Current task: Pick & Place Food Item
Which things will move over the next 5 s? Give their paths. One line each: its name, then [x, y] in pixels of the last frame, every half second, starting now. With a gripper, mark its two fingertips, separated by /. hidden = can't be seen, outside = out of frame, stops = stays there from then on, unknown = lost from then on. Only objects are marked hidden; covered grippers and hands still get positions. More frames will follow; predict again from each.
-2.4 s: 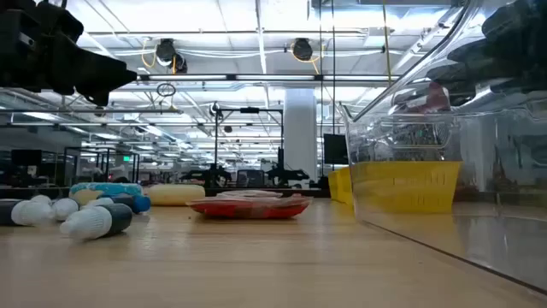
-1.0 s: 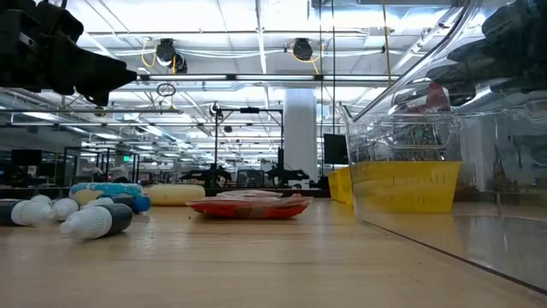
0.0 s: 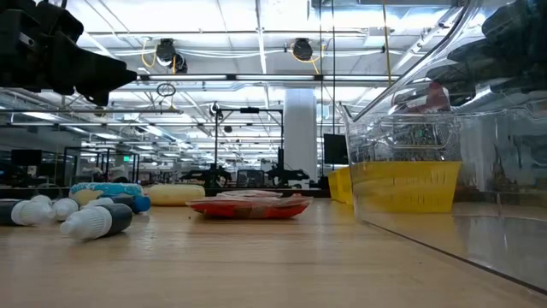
red popcorn packet: hidden hidden hidden hidden hidden hidden hidden [178, 145] [234, 93] [273, 73] [298, 73]
robot's left gripper: [137, 74]/[127, 66] [137, 33]/[132, 22] [136, 56]/[138, 45] [129, 113]/[147, 104] [123, 177]/[147, 173] [117, 201]/[142, 199] [139, 196]/[140, 196] [183, 136]/[183, 136] [236, 79]/[236, 79] [269, 64]/[269, 64] [305, 67]/[305, 67]
robot's right gripper: [443, 75]/[425, 89] [443, 75]/[425, 89] [443, 75]/[425, 89] [443, 75]/[425, 89] [443, 76]/[425, 89] [443, 75]/[425, 89] [443, 75]/[425, 89] [443, 75]/[425, 89] [442, 36]/[424, 59] [422, 46]/[414, 68] [378, 48]/[378, 69]

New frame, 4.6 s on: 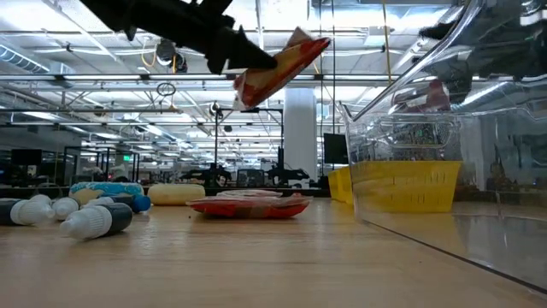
red popcorn packet: [280, 71] [302, 73] [308, 79] [305, 79] [305, 70] [304, 64] hidden hidden hidden hidden [483, 211]
robot's left gripper: [278, 61]/[278, 61] [307, 66]/[307, 66] [303, 69]/[303, 69] [303, 70]/[303, 70] [300, 40]/[305, 44] outside [259, 30]/[266, 15] [257, 42]/[264, 29] [257, 42]/[264, 29] [257, 42]/[264, 29] [249, 58]/[260, 46]
robot's right gripper: [415, 54]/[410, 75] [366, 37]/[366, 59] [335, 50]/[340, 68] [340, 62]/[341, 68] [338, 58]/[338, 58] [346, 15]/[346, 16] outside outside outside/[529, 11] [487, 19]/[448, 50] [439, 6]/[407, 37]

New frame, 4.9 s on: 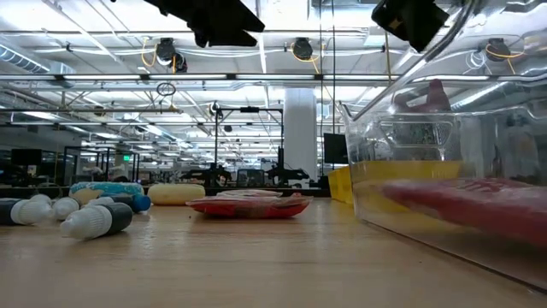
red popcorn packet: [250, 197] [250, 197] [250, 197] [249, 197] [245, 197] [257, 157] [270, 111] [275, 98] stops
robot's left gripper: [255, 45]/[263, 32] [226, 131]/[245, 122] [213, 196]/[234, 189] [222, 197]/[243, 190] [231, 194]/[235, 193] [245, 137]/[245, 137] [273, 58]/[273, 58] [271, 57]/[271, 57] [274, 53]/[274, 53] [274, 55]/[274, 55] [273, 59]/[273, 59]
robot's right gripper: [453, 11]/[414, 45] [402, 9]/[390, 22] [385, 42]/[380, 45] [383, 56]/[378, 58] [382, 54]/[378, 58] [380, 48]/[376, 54] [372, 38]/[371, 46] [350, 66]/[355, 74] [326, 40]/[330, 59] [298, 58]/[304, 71] [305, 65]/[308, 73]

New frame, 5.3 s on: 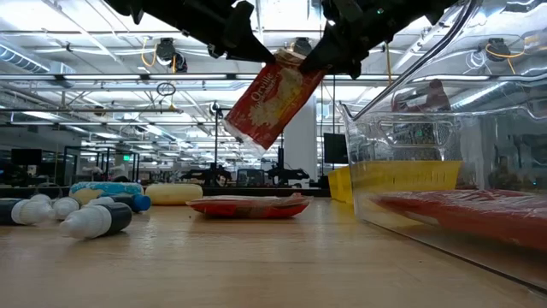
red popcorn packet: [274, 101] [281, 82] [297, 36] [427, 18] [531, 4] [530, 8] [528, 12] [525, 22] [525, 22] [527, 19] [514, 71]
robot's left gripper: [273, 59]/[273, 59] [272, 60]/[273, 59] [235, 30]/[242, 24] [228, 65]/[236, 55] [228, 70]/[233, 59] stops
robot's right gripper: [307, 70]/[309, 74] [309, 69]/[309, 69] [333, 11]/[333, 12] outside outside outside outside/[541, 4] [535, 4]/[532, 8] [536, 4]/[534, 7] [536, 3]/[532, 8] outside/[497, 12]

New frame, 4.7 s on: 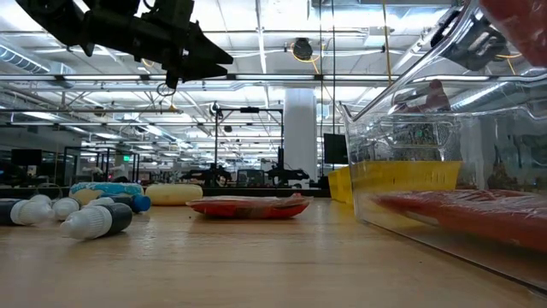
red popcorn packet: [527, 17] [505, 107] [483, 197] stops
red popcorn packet: [250, 207] [250, 207] [250, 207] [250, 207] [250, 207] [254, 202] [251, 196] [246, 173] [258, 126] [262, 107] [263, 108]
robot's left gripper: [227, 71]/[233, 60] [227, 71]/[233, 60] [235, 67]/[239, 52] [242, 134]/[246, 124] [235, 178]/[241, 182] [235, 209]/[238, 210] [234, 211]/[234, 212] [240, 146]/[240, 146] [257, 72]/[257, 72] [260, 64]/[260, 65] [261, 66]/[261, 66]
robot's right gripper: outside outside/[470, 26] outside outside/[387, 8] [410, 1]/[394, 12] [418, 19]/[402, 28] [418, 16]/[403, 26] [416, 8]/[401, 19] [369, 21]/[365, 34] [324, 33]/[324, 52] [288, 54]/[290, 68]

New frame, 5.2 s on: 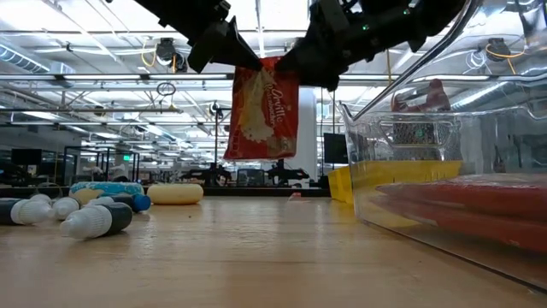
red popcorn packet: [263, 109] [263, 110] [276, 88] [308, 29] hidden hidden [532, 4] [513, 31] [494, 115] [487, 167] [487, 169]
robot's left gripper: [261, 66]/[261, 66] [261, 67]/[261, 67] [258, 68]/[259, 69] [228, 18]/[234, 14] [205, 43]/[214, 36] [200, 63]/[209, 50] [200, 64]/[209, 51] [200, 64]/[209, 52] [200, 65]/[209, 52] [199, 67]/[209, 53] [165, 152]/[178, 145]
robot's right gripper: [285, 68]/[288, 81] [286, 72]/[288, 76] [288, 67]/[288, 67] outside outside outside outside outside [527, 3]/[492, 29] outside [383, 5]/[385, 8]

